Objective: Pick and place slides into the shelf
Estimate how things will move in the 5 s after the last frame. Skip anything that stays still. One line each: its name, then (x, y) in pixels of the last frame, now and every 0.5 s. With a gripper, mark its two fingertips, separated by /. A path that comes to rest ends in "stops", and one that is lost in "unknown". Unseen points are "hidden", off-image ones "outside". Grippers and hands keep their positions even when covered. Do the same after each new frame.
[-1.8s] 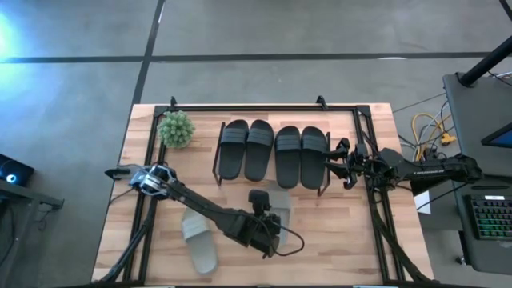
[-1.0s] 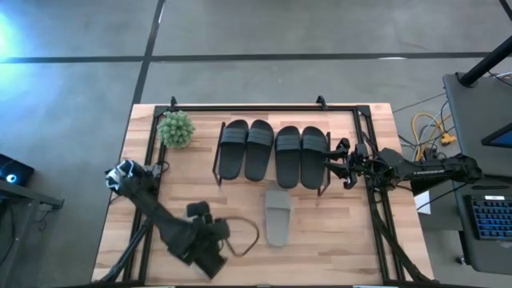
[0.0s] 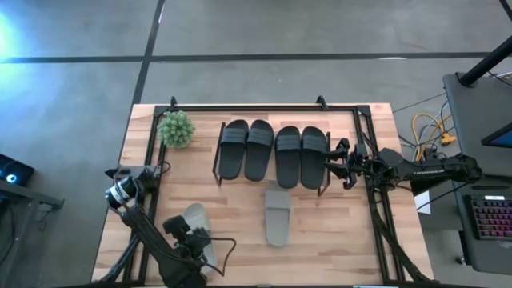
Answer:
light grey slide sandal: (199, 238) (199, 236) (198, 234) (198, 233) (199, 233) (208, 240) (227, 241) (244, 221) (251, 216) stops
robot's left gripper: (191, 230)/(197, 239) (191, 222)/(197, 231) (191, 217)/(197, 225) (192, 217)/(196, 224) (195, 220)/(196, 221) (206, 225)/(206, 226) (234, 227)/(234, 227) (252, 205)/(252, 206) (253, 195)/(256, 204) (251, 200)/(254, 211) (245, 228)/(245, 241)

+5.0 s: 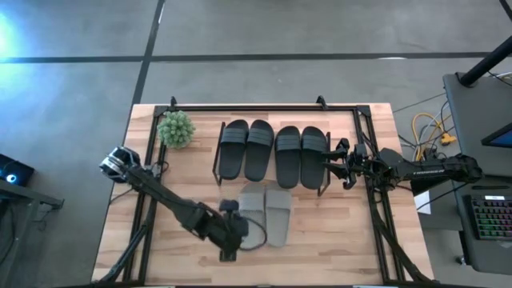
light grey slide sandal: (252, 215) (252, 215) (252, 212) (253, 194) (254, 177) stops
light grey slide sandal: (278, 213) (278, 213) (278, 213) (278, 213) (278, 213) (278, 213) (278, 213) (278, 209) (279, 196) (279, 177) (279, 176)
robot's left gripper: (245, 228)/(245, 241) (250, 264)/(249, 267) (253, 256)/(253, 256) (261, 224)/(261, 224) (260, 207)/(260, 207) (262, 218)/(262, 219) (271, 252)/(271, 252) (279, 260)/(278, 260) (284, 228)/(284, 229) (284, 206)/(284, 206) (282, 225)/(282, 225)

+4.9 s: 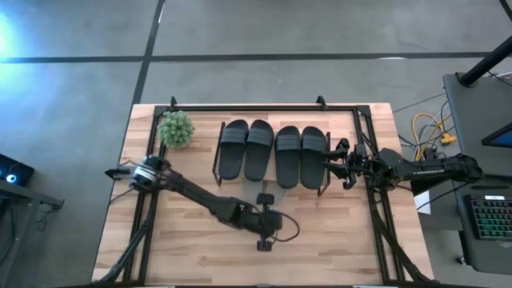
robot's left gripper: (284, 224)/(284, 224) (262, 209)/(262, 210) (255, 199)/(255, 200) (250, 187)/(250, 187) (229, 160)/(229, 160) (196, 142)/(196, 143) (182, 149)/(182, 149) (183, 151)/(183, 151) (188, 154)/(188, 154) stops
robot's right gripper: (322, 163)/(321, 155) (322, 163)/(321, 155) (322, 163)/(321, 155) (323, 162)/(321, 155) (328, 156)/(326, 148) (336, 158)/(333, 149) (344, 166)/(341, 156) (343, 169)/(340, 158) (335, 173)/(332, 163) (331, 178)/(327, 169) (338, 187)/(332, 177)

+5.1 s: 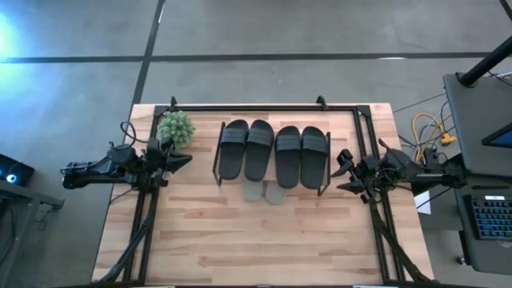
robot's left gripper: (190, 157)/(190, 157) (196, 163)/(196, 163) (201, 168)/(201, 169) (205, 167)/(205, 168) (200, 165)/(200, 166) stops

